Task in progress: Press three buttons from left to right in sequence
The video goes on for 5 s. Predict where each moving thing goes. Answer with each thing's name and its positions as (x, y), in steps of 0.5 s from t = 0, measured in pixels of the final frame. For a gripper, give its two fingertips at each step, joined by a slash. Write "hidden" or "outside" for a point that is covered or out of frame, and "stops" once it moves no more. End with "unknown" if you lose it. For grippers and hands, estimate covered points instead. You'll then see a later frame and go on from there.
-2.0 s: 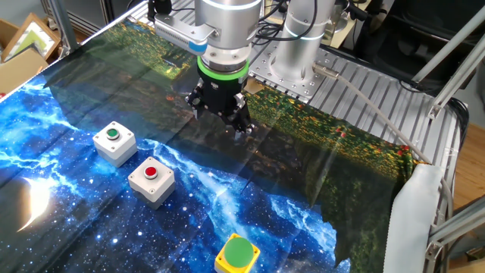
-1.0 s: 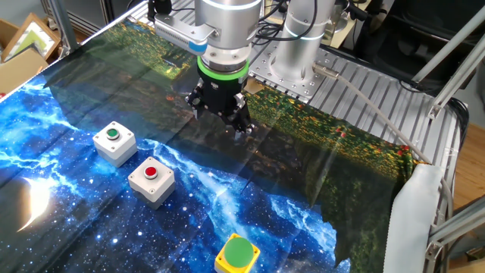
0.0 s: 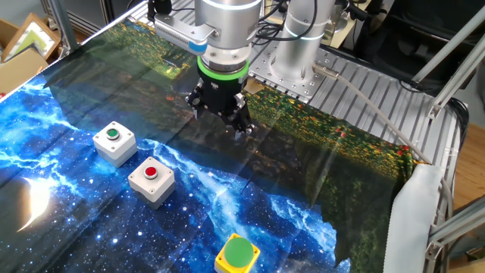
gripper: (232, 144)/(204, 126) (222, 140)/(212, 134) (217, 137)/(217, 137) (218, 134)/(218, 134) (218, 134)/(218, 134) (218, 134)/(218, 134) (219, 134)/(219, 134) (219, 134)/(219, 134) (232, 137)/(232, 137) (203, 150)/(203, 150) (153, 152)/(153, 152)

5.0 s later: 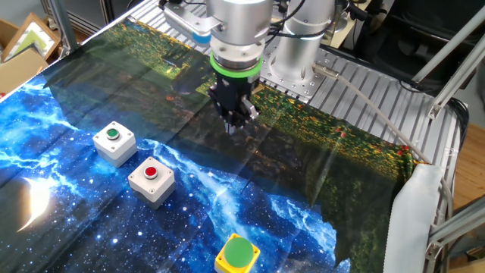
gripper: (225, 142)/(225, 142) (183, 151)/(183, 151) (131, 150)/(131, 150) (93, 135)/(93, 135) (74, 135)/(74, 135) (77, 137)/(77, 137) stops

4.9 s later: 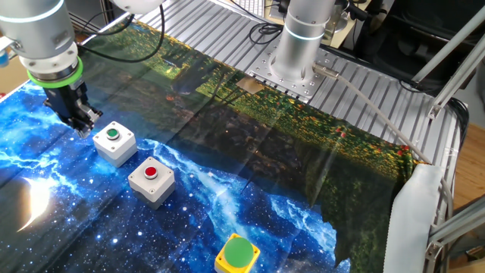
gripper: (79, 138)/(79, 138) (79, 138)/(79, 138) (79, 138)/(79, 138) (79, 138)/(79, 138) (78, 139)/(78, 139) (79, 137)/(79, 137) (86, 137)/(82, 133) (84, 138)/(73, 129) (99, 135)/(89, 126) stops

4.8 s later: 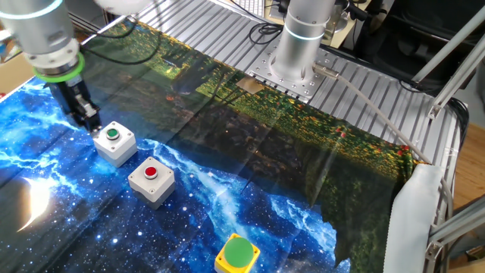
gripper: (102, 133)/(92, 124) (104, 135)/(94, 126) (105, 134)/(95, 125) (106, 136)/(97, 127) (107, 139)/(98, 130) (102, 119)/(93, 110) (100, 120)/(90, 110) (102, 123)/(93, 113) (106, 124)/(99, 115) (105, 128)/(102, 122) (114, 132)/(110, 126)

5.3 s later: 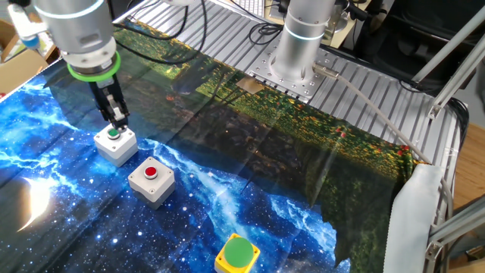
gripper: (111, 134)/(106, 129) (110, 134)/(104, 130) (112, 133)/(105, 129) (111, 134)/(103, 132) (112, 133)/(104, 130) (113, 138)/(105, 136) (118, 147)/(110, 145) (127, 157)/(119, 154) (132, 163)/(124, 160) (140, 169)/(132, 165) (148, 173)/(140, 169)

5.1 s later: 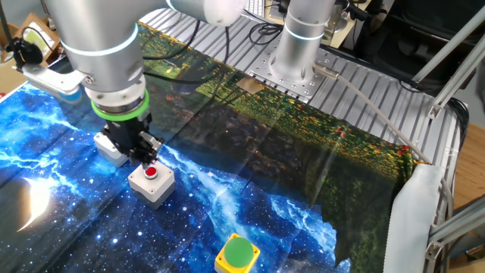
gripper: (142, 170)/(134, 166) (149, 173)/(141, 169) (154, 174)/(147, 170) (154, 174)/(147, 170) (155, 174)/(148, 169) (154, 175)/(147, 170) (154, 174)/(148, 169) (154, 175)/(148, 170) (154, 178)/(148, 173) (151, 185)/(144, 180) (152, 184)/(145, 179)

